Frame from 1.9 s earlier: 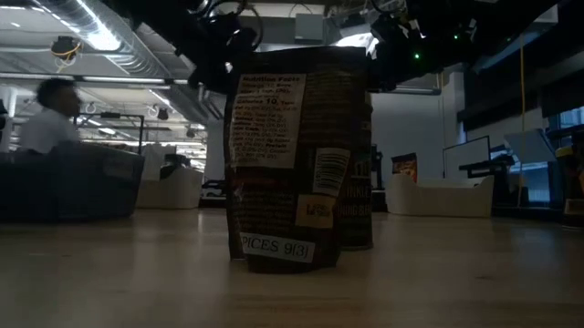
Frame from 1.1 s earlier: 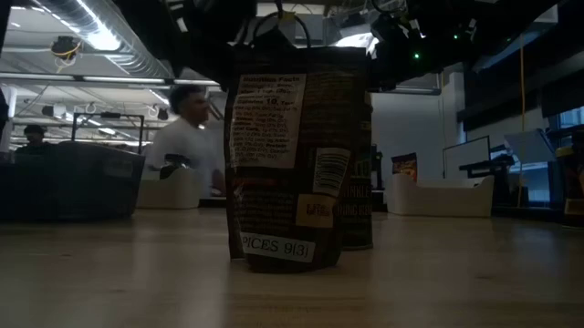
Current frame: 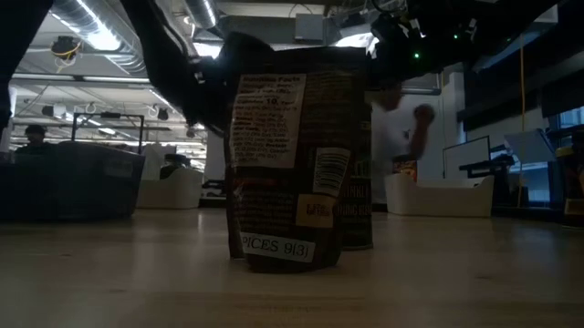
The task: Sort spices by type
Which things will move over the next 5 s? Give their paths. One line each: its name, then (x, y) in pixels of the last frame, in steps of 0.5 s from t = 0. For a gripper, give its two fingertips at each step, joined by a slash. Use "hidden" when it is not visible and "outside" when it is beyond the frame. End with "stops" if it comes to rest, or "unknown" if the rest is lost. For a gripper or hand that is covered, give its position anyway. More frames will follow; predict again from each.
green spice canister with yellow lid: hidden hidden hidden hidden (225, 98) (178, 97) (143, 101) (120, 123) (114, 142) (107, 164) (102, 170)
robot's left gripper: (324, 167)/(337, 167) (327, 164)/(339, 164) (328, 163)/(338, 162) (296, 119)/(306, 118) (231, 82)/(241, 80) (184, 82)/(197, 79) (158, 81)/(169, 74) (133, 106)/(145, 103) (134, 113)/(145, 112) (120, 148)/(130, 148) (116, 152)/(127, 151)

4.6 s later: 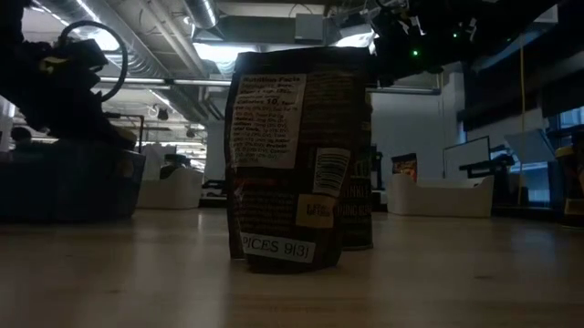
robot's left gripper: (121, 149)/(130, 149) (115, 145)/(125, 145) (146, 88)/(155, 74) (203, 52)/(211, 43) (231, 46)/(238, 39) (236, 54)/(245, 51) (238, 48)/(245, 46) stops
robot's right gripper: (333, 81)/(336, 84) (333, 81)/(336, 84) (333, 82)/(337, 85) (334, 83)/(337, 86) (353, 101)/(356, 103) (412, 67)/(413, 74) (506, 66)/(509, 73) (575, 108)/(573, 110) outside outside outside

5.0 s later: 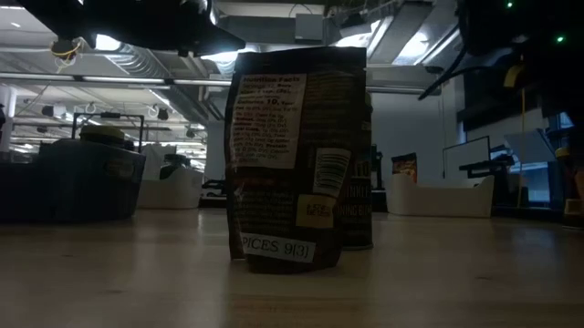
orange spice pouch: (581, 175) (564, 167) (498, 130) (461, 123) (450, 144) (440, 165) (432, 176) (427, 180) (423, 183) stops
robot's right gripper: outside (579, 134)/(578, 134) (493, 88)/(493, 88) (469, 93)/(469, 93) (450, 111)/(450, 111) (440, 144)/(440, 144) (425, 164)/(425, 164) (412, 163)/(420, 162) (391, 122)/(402, 122) (366, 94)/(372, 96) (329, 44)/(332, 53)

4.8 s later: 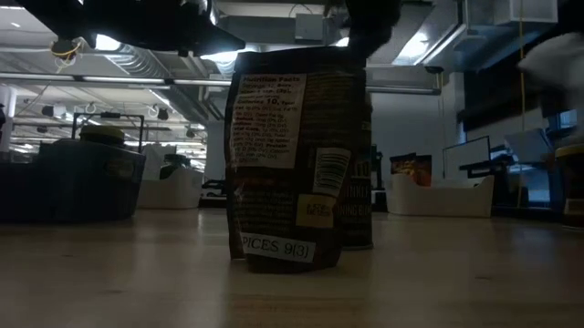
brown spice pouch with nutrition label: (293, 159) (293, 159) (293, 159) (293, 159) (293, 159) (292, 160) (290, 156) (286, 118) (283, 79) (315, 51) (355, 36)
sprinkle seasoning canister with yellow lid: (340, 169) (340, 169) (340, 169) (340, 169) (340, 169) (343, 169) (350, 169) (354, 169) stops
robot's right gripper: (346, 68)/(350, 73) (311, 16)/(314, 32) outside/(288, 16) (267, 15)/(264, 42) outside/(269, 29) (285, 61)/(274, 98) (290, 106)/(287, 111) (280, 87)/(280, 88) (279, 45)/(279, 46) (305, 2)/(305, 2) (359, 24)/(359, 24)

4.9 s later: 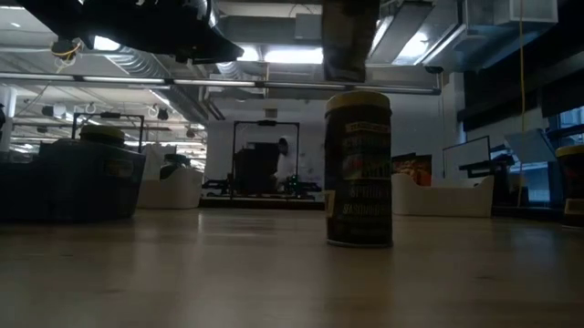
brown spice pouch with nutrition label: (349, 31) (379, 58) (409, 84) (427, 119) (427, 165) (434, 180) (438, 183) stops
robot's left gripper: (237, 57)/(244, 55) (237, 57)/(244, 55) (237, 58)/(244, 56) (237, 58)/(244, 56) (237, 58)/(244, 56) (237, 58)/(244, 56) (237, 58)/(244, 57) (237, 58)/(244, 57) (237, 58)/(244, 57) (238, 59)/(244, 56) (264, 30)/(257, 15)
robot's right gripper: (349, 19)/(349, 19) (384, 38)/(384, 38) (410, 71)/(410, 71) (431, 114)/(431, 114) (426, 148)/(426, 148) (429, 167)/(429, 167) (427, 170)/(433, 168) (422, 142)/(439, 139) (385, 101)/(396, 106) (364, 46)/(364, 66) (393, 61)/(385, 77)

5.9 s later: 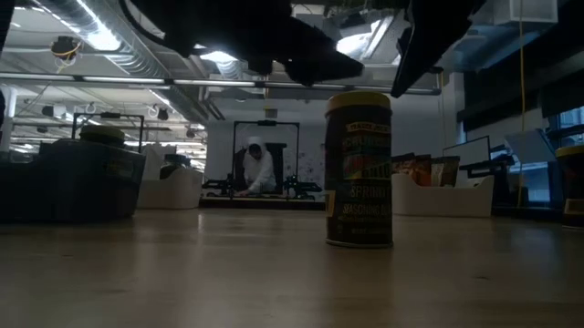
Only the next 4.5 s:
sprinkle seasoning canister with yellow lid: (359, 169) (359, 169) (359, 169) (362, 169) (363, 161) (316, 123) (237, 70) (141, 61) (99, 73) (89, 82)
robot's left gripper: (361, 69)/(337, 52) (384, 102)/(365, 89) (380, 111)/(358, 97) (387, 130)/(366, 125) (390, 128)/(372, 128) (348, 87)/(337, 82) (259, 58)/(253, 48) (155, 40)/(154, 28) (123, 59)/(121, 48) (112, 66)/(112, 58)
robot's right gripper: (401, 87)/(395, 97) (403, 91)/(398, 98) (402, 91)/(397, 98) (399, 91)/(395, 97) (398, 91)/(394, 96) (408, 96)/(398, 98) (406, 96)/(397, 96) (406, 94)/(400, 98) (415, 83)/(410, 95) (427, 46)/(412, 69)

